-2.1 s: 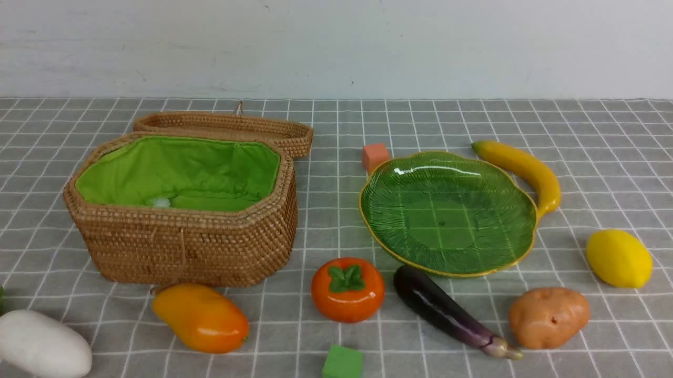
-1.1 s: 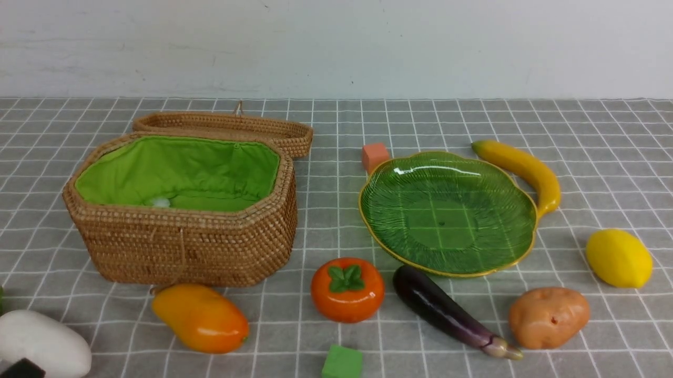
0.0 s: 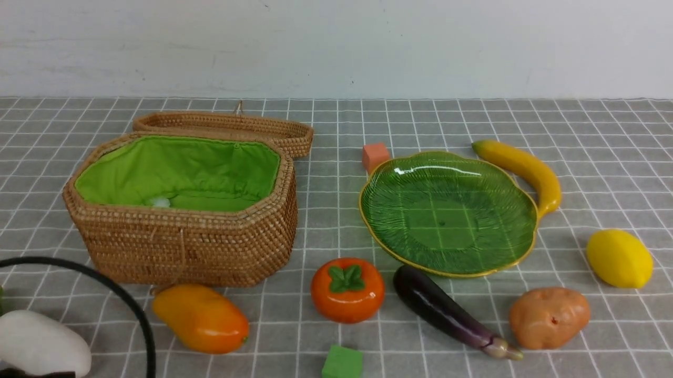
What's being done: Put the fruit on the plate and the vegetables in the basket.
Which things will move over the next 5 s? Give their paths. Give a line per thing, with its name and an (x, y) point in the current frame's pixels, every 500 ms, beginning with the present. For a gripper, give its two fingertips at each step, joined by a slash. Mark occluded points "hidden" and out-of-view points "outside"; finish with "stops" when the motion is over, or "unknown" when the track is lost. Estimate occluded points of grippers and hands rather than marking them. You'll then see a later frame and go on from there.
white radish with green leaves: (40, 342) (36, 341) (24, 335) (11, 330) (2, 229) (117, 177) (170, 147) (178, 150) hidden (204, 215) (204, 215)
robot's left gripper: outside outside outside/(41, 330) (7, 375)/(48, 338) outside/(20, 224) (162, 119)/(184, 155) (166, 138)/(182, 173) (161, 127)/(191, 167) (173, 332)/(173, 334) (205, 290)/(199, 356) (219, 297)/(205, 349)

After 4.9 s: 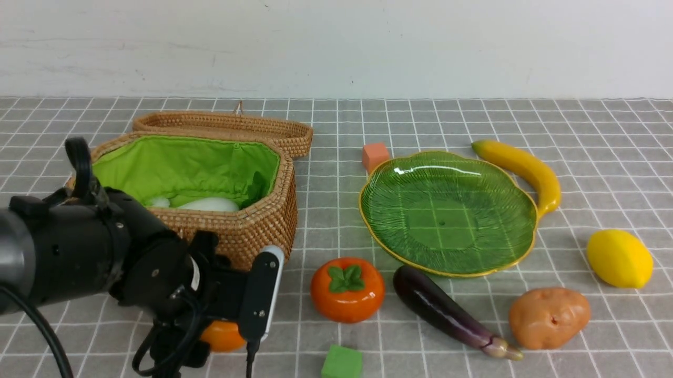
orange mango: (201, 318) (196, 336) (273, 291) (413, 217) (456, 204) (467, 222) (478, 238) stops
red-orange persimmon: (347, 290) (347, 290) (347, 290) (347, 290) (347, 290) (347, 290) (347, 290) (347, 290) hidden (345, 256) (366, 231)
robot's left gripper: (217, 298)/(203, 350) (215, 316)/(201, 369) (248, 294)/(262, 341) (425, 187)/(461, 213) (442, 201)/(475, 227) (424, 172)/(460, 194) (366, 280)/(370, 285) (346, 270)/(377, 317) (341, 265)/(364, 302) (341, 260)/(366, 294) (401, 181)/(435, 212)

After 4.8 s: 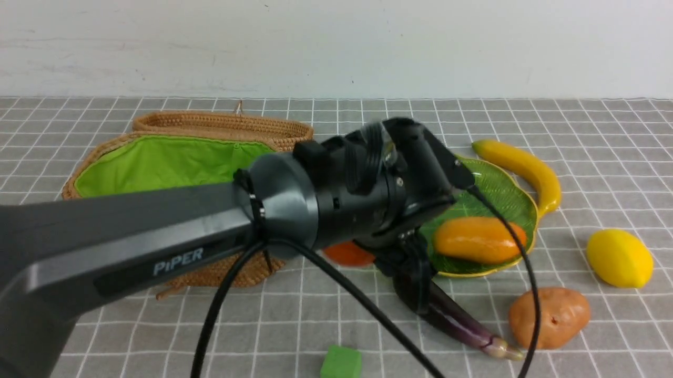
red-orange persimmon: (352, 239) (386, 220) (417, 203) (436, 201) (455, 200) (455, 182) (450, 185) (444, 177) (448, 180) (453, 182) (455, 183)
purple eggplant: (449, 313) (449, 313) (449, 313) (449, 313) (449, 313) (443, 318) (367, 232) (242, 118) (188, 171) (166, 193) (166, 193)
robot's left gripper: (355, 221)/(385, 255) (418, 183)/(448, 208) (396, 156)/(438, 185) (264, 130)/(264, 130) (91, 284)/(91, 284) (78, 291)/(78, 291) (74, 309)/(74, 309) outside outside (88, 339)/(89, 339) (92, 349)/(92, 349)
robot's right gripper: outside outside outside (579, 282)/(589, 275) (460, 316)/(485, 296) (443, 349)/(461, 329) (386, 307)/(402, 286) (182, 120)/(202, 97) (239, 136)/(277, 109) (493, 153)/(503, 151) (547, 273)/(607, 305)

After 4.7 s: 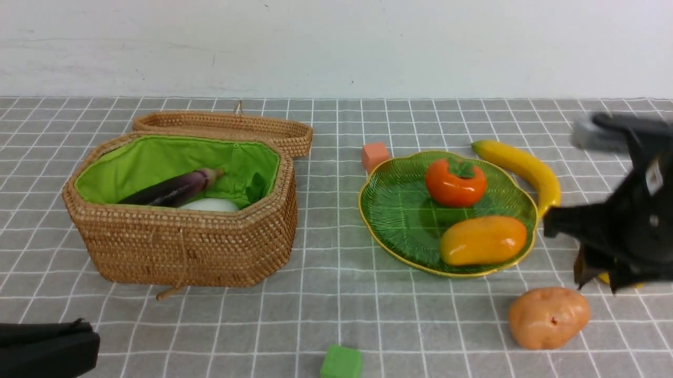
brown potato: (549, 317) (550, 322) (552, 327) (400, 191) (271, 165) (230, 186) (236, 190) (243, 193) stops
yellow lemon: (619, 258) hidden hidden (619, 258) hidden hidden hidden (619, 258) (560, 200) (500, 142) (416, 119)
robot's left gripper: (89, 342)/(89, 342) (94, 353)/(94, 353) (94, 354)/(94, 354) (66, 306)/(67, 306) outside (19, 264)/(20, 265) (107, 348)/(107, 349) (108, 349)/(108, 350) (107, 357)/(107, 358) (79, 316)/(80, 317) (18, 262)/(19, 262)
robot's right gripper: (573, 264)/(604, 268) (541, 282)/(597, 314) (519, 308)/(566, 331) (452, 194)/(500, 203) (180, 114)/(220, 95) (232, 105)/(271, 81) (541, 86)/(553, 84) (605, 239)/(660, 239) (587, 272)/(630, 270) (510, 170)/(554, 166) (377, 126)/(419, 112)

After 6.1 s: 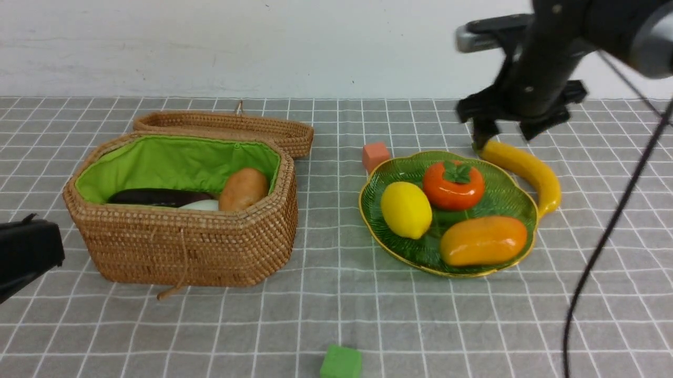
yellow banana: (526, 171) (532, 161) (539, 152) (546, 142) (498, 176) (489, 190) stops
robot's left gripper: (51, 238)/(52, 238) (55, 235)/(56, 236) (64, 246)/(66, 247) (64, 230)/(66, 231) (64, 228)/(66, 230) (61, 225)/(63, 226) (5, 312)/(7, 313) (46, 368)/(49, 371) outside outside outside
robot's right gripper: (482, 144)/(525, 136) (543, 179)/(582, 185) (537, 186)/(565, 190) (558, 160)/(581, 163) (513, 198)/(535, 202) (514, 184)/(559, 191) (662, 196)/(666, 196) outside outside outside outside

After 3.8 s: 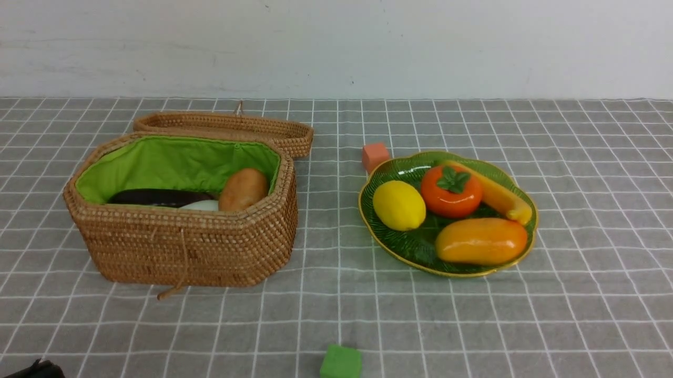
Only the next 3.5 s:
robot's left gripper: (52, 377)/outside outside outside outside (20, 346)/(26, 348) outside stops

